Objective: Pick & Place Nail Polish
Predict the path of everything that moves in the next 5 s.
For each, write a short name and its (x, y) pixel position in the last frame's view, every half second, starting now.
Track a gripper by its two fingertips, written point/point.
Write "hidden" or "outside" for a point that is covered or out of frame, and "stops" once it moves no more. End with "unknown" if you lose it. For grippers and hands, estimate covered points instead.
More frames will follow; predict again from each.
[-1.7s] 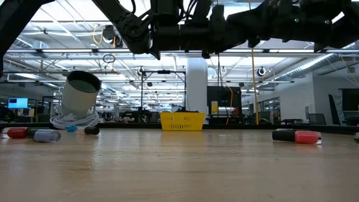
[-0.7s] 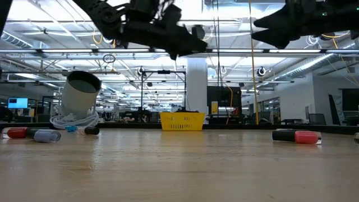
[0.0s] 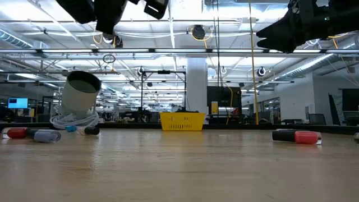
beige nail polish bottle: hidden hidden hidden hidden (177, 13) hidden (184, 83) (183, 108) (183, 112) (183, 113) hidden
robot's left gripper: outside (170, 69)/(167, 70) (153, 63)/(154, 68) (167, 75)/(166, 76) outside (198, 15)/(195, 9) (188, 89)/(190, 88) (183, 110)/(187, 109) (181, 111)/(188, 109) (182, 109)/(188, 108) (185, 108)/(192, 107)
robot's right gripper: (258, 34)/(258, 43) (258, 34)/(258, 43) (258, 34)/(258, 43) (258, 34)/(258, 43) (258, 33)/(258, 43) (258, 33)/(257, 43) (258, 32)/(257, 41) (258, 34)/(257, 43) (257, 33)/(257, 42) (256, 43)/(256, 53) (262, 82)/(264, 88)

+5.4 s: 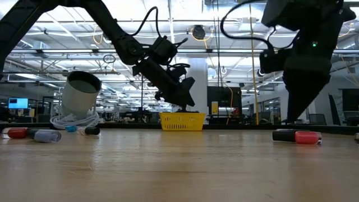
mauve nail polish bottle: (288, 132) (288, 132) (288, 132) (288, 132) (285, 132) (275, 112) (261, 74) (258, 60) (255, 58) (243, 62) (216, 63)
robot's left gripper: (187, 106)/(194, 105) (187, 106)/(194, 105) (187, 106)/(194, 105) (187, 106)/(194, 105) (187, 106)/(194, 105) (187, 106)/(194, 105) (187, 105)/(194, 105) (187, 103)/(195, 102) (195, 70)/(199, 63) (189, 55)/(189, 43) (198, 59)/(204, 48)
robot's right gripper: (291, 117)/(293, 117) (296, 124)/(300, 123) (299, 136)/(303, 133) (290, 133)/(294, 133) (304, 145)/(305, 144) (276, 112)/(277, 112) (262, 71)/(262, 72) (258, 59)/(258, 59) (257, 60)/(257, 61) (246, 65)/(246, 65) (221, 67)/(221, 66)

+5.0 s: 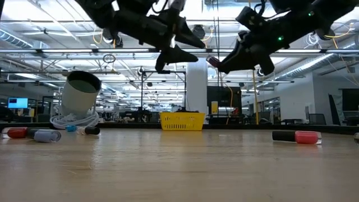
mauve nail polish bottle: (216, 63) (216, 61) (216, 61) (216, 61) (217, 61) (217, 60) (214, 53) (210, 44) hidden hidden hidden
robot's left gripper: (198, 59)/(204, 48) (205, 62)/(211, 49) (211, 61)/(217, 48) (221, 69)/(229, 57) (222, 67)/(226, 60) (222, 65)/(224, 62) (209, 46)/(211, 44) (206, 47)/(207, 45) outside outside outside
robot's right gripper: (221, 67)/(221, 66) (221, 65)/(221, 63) (220, 64)/(220, 63) (221, 66)/(221, 65) (222, 66)/(222, 65) (222, 67)/(222, 64) (235, 54)/(239, 54) (249, 43)/(251, 46) stops

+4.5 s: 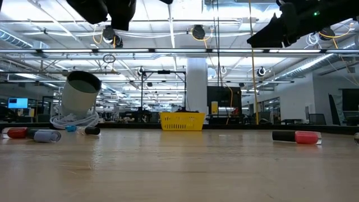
mauve nail polish bottle: hidden hidden hidden hidden (179, 82) (180, 103) hidden hidden hidden hidden hidden
robot's left gripper: outside outside outside (197, 41)/(198, 39) (171, 89)/(173, 89) (181, 103)/(183, 103) (180, 104)/(185, 102) (185, 92)/(190, 89) (199, 73)/(203, 68) (191, 85)/(196, 82) (192, 85)/(197, 81)
robot's right gripper: (250, 41)/(252, 45) (249, 41)/(252, 45) (249, 41)/(252, 45) (249, 41)/(252, 45) (249, 43)/(252, 46) (249, 48)/(252, 50) (248, 48)/(252, 50) (249, 50)/(253, 52) (254, 42)/(251, 50) outside/(356, 30) outside

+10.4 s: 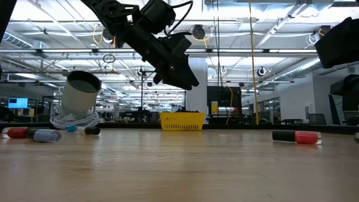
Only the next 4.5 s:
peach nail polish bottle: (358, 138) hidden hidden hidden hidden hidden hidden hidden (263, 69) (244, 75)
robot's left gripper: (192, 89)/(198, 85) (192, 89)/(198, 85) (192, 89)/(198, 85) (192, 89)/(198, 85) (191, 90)/(196, 87) (191, 90)/(196, 87) (191, 90)/(197, 87) (193, 89)/(198, 85) (197, 84)/(203, 78) (210, 66)/(216, 55)
robot's right gripper: outside outside outside outside outside outside outside (328, 75)/(321, 77) (261, 72)/(260, 69) (245, 80)/(244, 76)

